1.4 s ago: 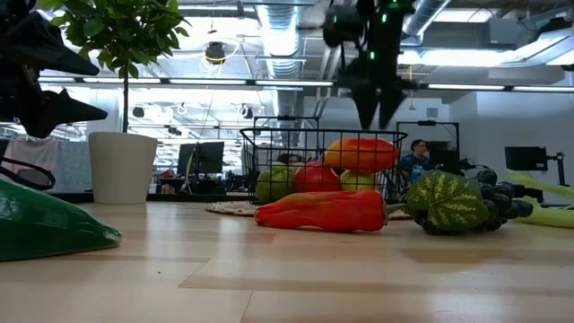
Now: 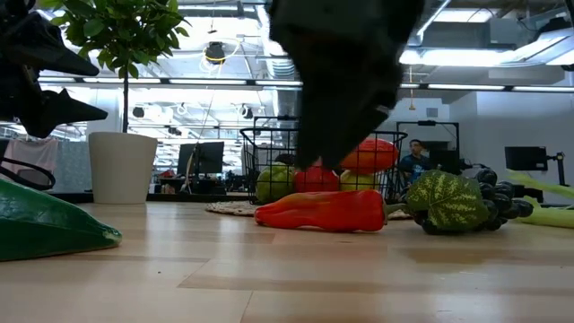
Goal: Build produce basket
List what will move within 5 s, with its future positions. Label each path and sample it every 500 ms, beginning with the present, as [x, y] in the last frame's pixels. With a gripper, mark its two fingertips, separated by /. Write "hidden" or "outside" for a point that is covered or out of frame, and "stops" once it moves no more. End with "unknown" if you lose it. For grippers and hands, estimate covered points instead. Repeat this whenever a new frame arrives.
red pepper: [325, 211] [326, 211] [328, 212] [303, 184] [216, 50] [255, 20] [299, 76] [291, 117] [284, 145] [283, 154] [281, 163]
robot's right gripper: [303, 169]/[329, 167] [320, 217]/[341, 202] [323, 231]/[340, 222] [309, 214]/[319, 212] [202, 62]/[218, 78] [240, 12]/[253, 19] [297, 88]/[309, 87] [281, 118]/[295, 120] [267, 138]/[285, 141] [270, 124]/[290, 127] [245, 36]/[265, 53]

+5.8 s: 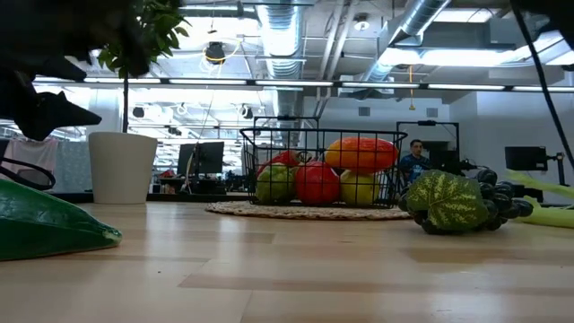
watermelon slice: [32, 223] [32, 223] [25, 221] [22, 210] [15, 124] hidden hidden hidden hidden hidden hidden
robot's right gripper: outside outside outside outside outside outside outside outside outside outside [232, 9]/[247, 6]

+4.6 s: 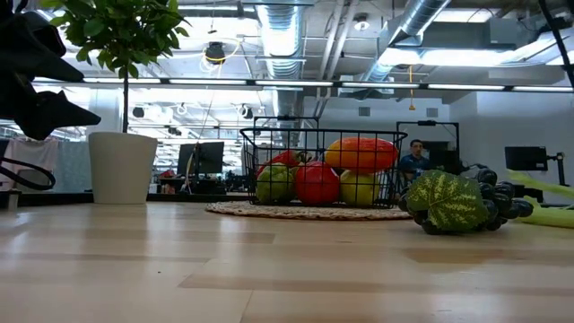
watermelon slice: hidden hidden [266, 59] [270, 97] [275, 136] [274, 149] [272, 155] stops
robot's right gripper: outside [241, 21]/[256, 18] [242, 66]/[255, 64] [258, 117]/[271, 117] [262, 134]/[274, 135] [255, 139]/[279, 141] [324, 21]/[349, 28] [426, 42]/[460, 53] outside outside outside

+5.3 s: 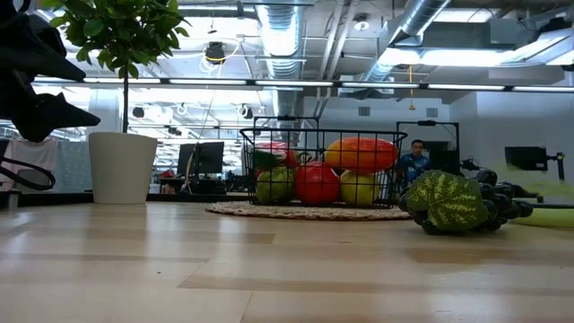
purple eggplant: hidden hidden [536, 69] [393, 67] [325, 88] [321, 120] [320, 133] [318, 140] [316, 147] stops
robot's right gripper: outside outside [568, 83]/outside [331, 50]/[344, 53] [307, 93]/[316, 94] [308, 128]/[317, 129] [307, 138]/[316, 140] [303, 138]/[317, 140] [306, 130]/[323, 133] [378, 59]/[397, 61] [518, 101]/[560, 95]

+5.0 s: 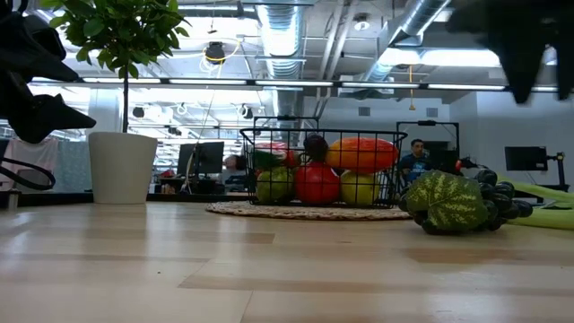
dark grape bunch with leaf: [465, 203] [465, 203] [465, 203] [465, 203] [473, 204] [455, 195] [383, 147] [310, 91] [310, 111] [306, 132] [301, 153]
robot's right gripper: [518, 101]/[560, 95] [461, 102]/[487, 120] [440, 137]/[424, 136] [484, 177]/[456, 174] [489, 202]/[459, 191] [463, 210]/[455, 205] [373, 128]/[373, 128] [305, 67]/[306, 68] [307, 96]/[308, 96] [293, 132]/[293, 132] [291, 133]/[293, 131]

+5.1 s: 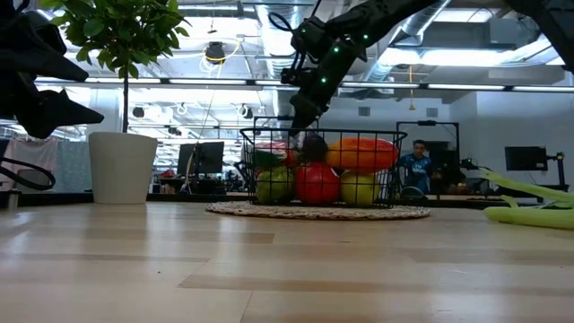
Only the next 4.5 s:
pale green celery: [550, 208] [550, 208] [550, 208] [550, 208] [550, 208] [550, 208] [550, 208] [551, 208] [549, 207] [537, 166]
robot's right gripper: [291, 134]/[294, 132] [285, 118]/[293, 118] [340, 86]/[353, 89] [367, 80]/[387, 84] [509, 15]/[546, 23] outside outside outside outside outside

